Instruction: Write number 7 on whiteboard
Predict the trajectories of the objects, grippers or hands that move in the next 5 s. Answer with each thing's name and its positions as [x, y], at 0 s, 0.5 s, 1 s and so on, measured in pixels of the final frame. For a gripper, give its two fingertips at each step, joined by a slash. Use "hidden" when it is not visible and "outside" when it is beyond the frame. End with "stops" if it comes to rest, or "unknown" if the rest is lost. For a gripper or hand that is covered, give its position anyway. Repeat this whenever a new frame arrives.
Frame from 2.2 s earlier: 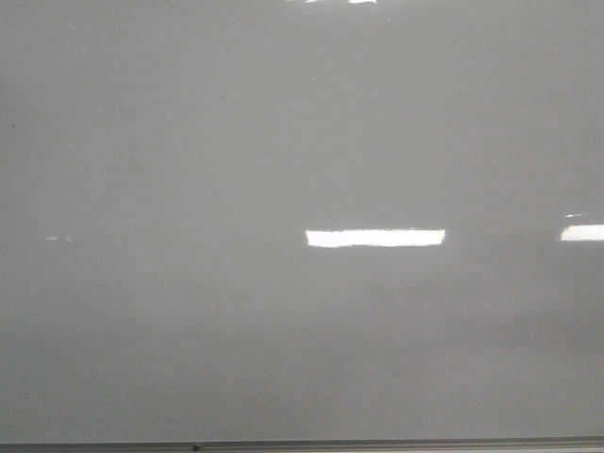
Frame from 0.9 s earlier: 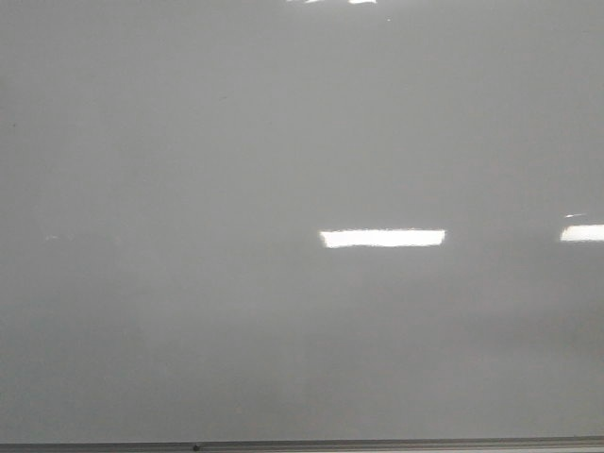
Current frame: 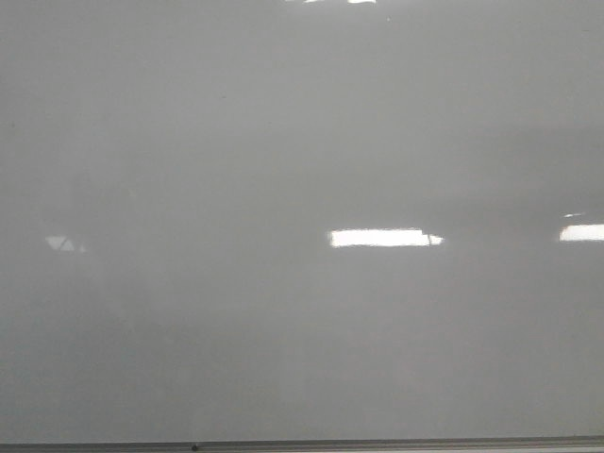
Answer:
black whiteboard marker with taped red piece: hidden hidden hidden hidden hidden hidden hidden hidden [131, 91] [354, 89] [360, 81]
left gripper: outside outside outside outside outside outside outside outside [103, 165]/[120, 140] [278, 211]/[307, 181] [295, 199]/[325, 168]
right gripper: outside outside outside outside outside outside outside outside outside [571, 41]/[502, 26] [371, 115]/[402, 105]

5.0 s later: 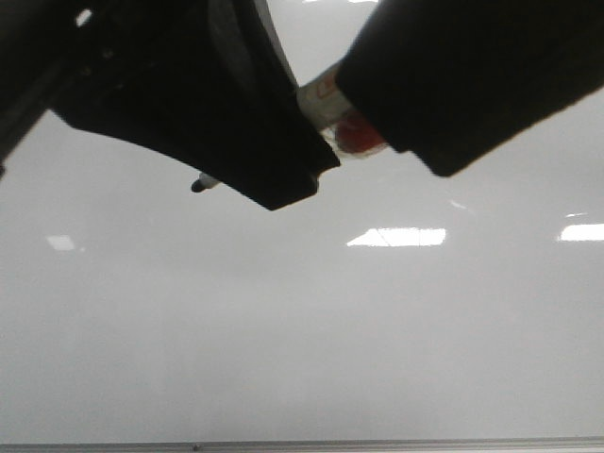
black whiteboard marker with taped red piece: [361, 81] [346, 86] [337, 79] [347, 72] [295, 47] [216, 52] [206, 116] [253, 122] [304, 133] [281, 205] [130, 120]
left gripper: [295, 199]/[326, 168] [296, 211]/[327, 178] [319, 226]/[351, 189] outside outside outside outside outside outside outside outside
right gripper: [370, 115]/[401, 106] [394, 100]/[415, 86] [387, 89]/[409, 77] [400, 74]/[421, 66] [342, 50]/[358, 47] [244, 55]/[253, 56] [219, 115]/[227, 114] [268, 119]/[276, 118] [324, 131]/[332, 129] [302, 209]/[311, 205] [176, 120]/[197, 114]

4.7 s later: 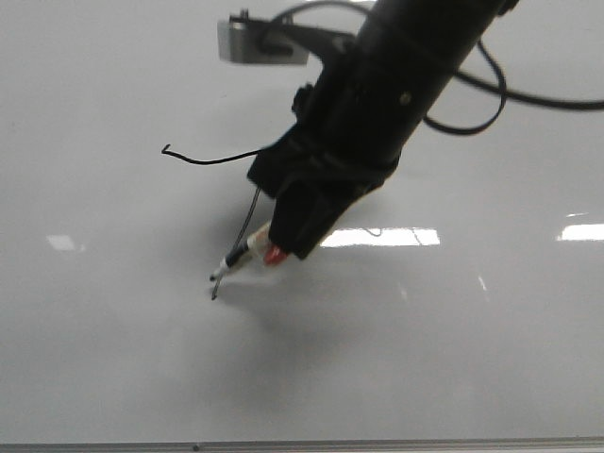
black whiteboard marker with taped red piece: [262, 241] [58, 55] [35, 49] [30, 55] [2, 62] hidden hidden hidden hidden hidden hidden
left gripper: outside outside [15, 155]/[30, 117] [22, 137]/[39, 100] outside outside outside outside outside outside outside
right gripper: [283, 246]/[293, 242] [119, 53]/[146, 45] [91, 49]/[127, 45] [68, 55]/[108, 51] outside outside outside outside outside outside outside

